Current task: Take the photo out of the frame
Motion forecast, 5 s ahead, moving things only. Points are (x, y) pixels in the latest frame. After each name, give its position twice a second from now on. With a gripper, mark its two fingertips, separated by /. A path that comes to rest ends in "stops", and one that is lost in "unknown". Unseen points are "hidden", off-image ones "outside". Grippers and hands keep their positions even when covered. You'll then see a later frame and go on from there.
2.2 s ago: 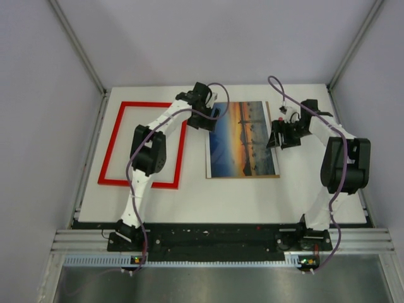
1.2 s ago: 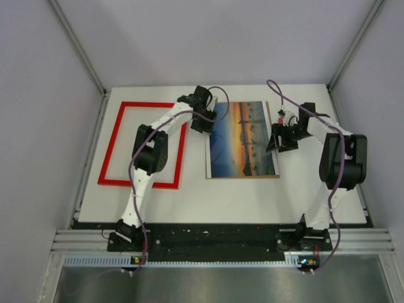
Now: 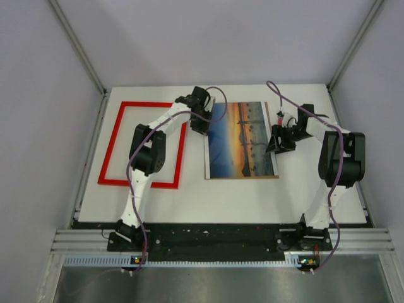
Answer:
robot's right gripper: (267, 152)/(275, 153) (265, 151)/(273, 152) (265, 151)/(272, 152) (265, 152)/(273, 153) (265, 151)/(273, 152) (263, 150)/(271, 152) (258, 152)/(265, 153) (253, 153)/(260, 154) stops

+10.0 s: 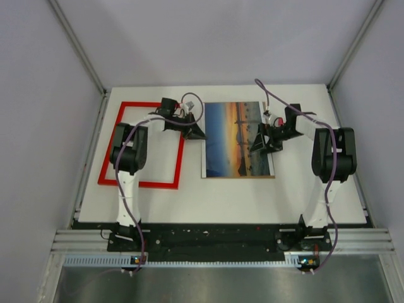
clear glazing sheet: (236, 138) (200, 133) (169, 145) (158, 145) (147, 146) stops
robot's left gripper: (207, 137)/(207, 137) (170, 132)/(170, 132) (135, 145)/(135, 145) (118, 152)/(123, 149) (107, 145)/(119, 140) (132, 138)/(144, 135) (173, 124)/(185, 126) (204, 131)/(217, 134) (210, 138)/(223, 141) stops
robot's right gripper: (251, 151)/(261, 153) (257, 151)/(268, 152) (257, 150)/(269, 152) (257, 151)/(268, 152) (257, 151)/(270, 152) (258, 148)/(271, 148) (256, 146)/(269, 148) (257, 146)/(269, 147) (261, 156)/(271, 159) (263, 172)/(272, 175) (262, 176)/(271, 179)

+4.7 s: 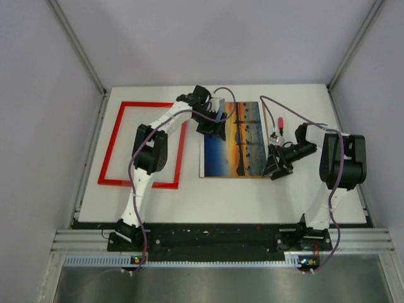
robot's left gripper: (212, 137)/(225, 140) (213, 137)/(226, 140) (213, 137)/(226, 140) (214, 138)/(227, 140) (215, 138)/(227, 140) (217, 139)/(229, 141) (203, 134)/(218, 136) (195, 134)/(210, 136) (200, 130)/(214, 130) stops
robot's right gripper: (263, 176)/(272, 179) (263, 174)/(272, 179) (265, 172)/(273, 178) (265, 164)/(272, 171) (266, 163)/(274, 170) (266, 159)/(275, 164) (261, 157)/(270, 162) stops

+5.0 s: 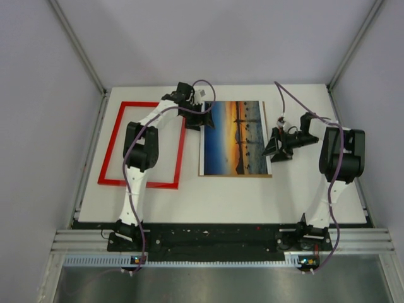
robot's left gripper: (201, 130)/(215, 128) (202, 131)/(215, 129) (198, 125)/(213, 123) (198, 115)/(212, 114) (203, 114)/(214, 112) (203, 114)/(214, 111) (203, 114)/(214, 111) (204, 115)/(214, 112) (206, 115)/(216, 111) (209, 109)/(212, 108) (210, 108)/(210, 108)

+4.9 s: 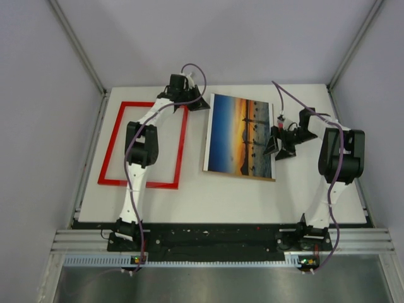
sunset photo: (241, 135) (245, 137) (245, 141) (243, 145) (242, 152) (239, 153) (238, 153) (238, 152) (239, 150) (263, 129) (276, 125)
brown backing board: (241, 137) (245, 140) (245, 144) (244, 148) (242, 154) (240, 155) stops
robot's left gripper: (210, 107)/(210, 107) (211, 110)/(211, 110) (213, 109)/(213, 109) (211, 118)/(211, 118) (212, 115)/(212, 115) (209, 129)/(209, 129) (209, 134)/(209, 134) (209, 133)/(209, 133) (209, 132)/(210, 132) (172, 96)/(185, 94) (211, 135)/(225, 135)
robot's right gripper: (263, 155)/(274, 159) (266, 153)/(280, 155) (266, 149)/(278, 151) (265, 153)/(276, 157) (266, 160)/(276, 165) (266, 159)/(272, 169) (266, 160)/(269, 167) (262, 160)/(263, 162) (261, 157)/(261, 157) (276, 139)/(276, 139) (283, 132)/(283, 132)

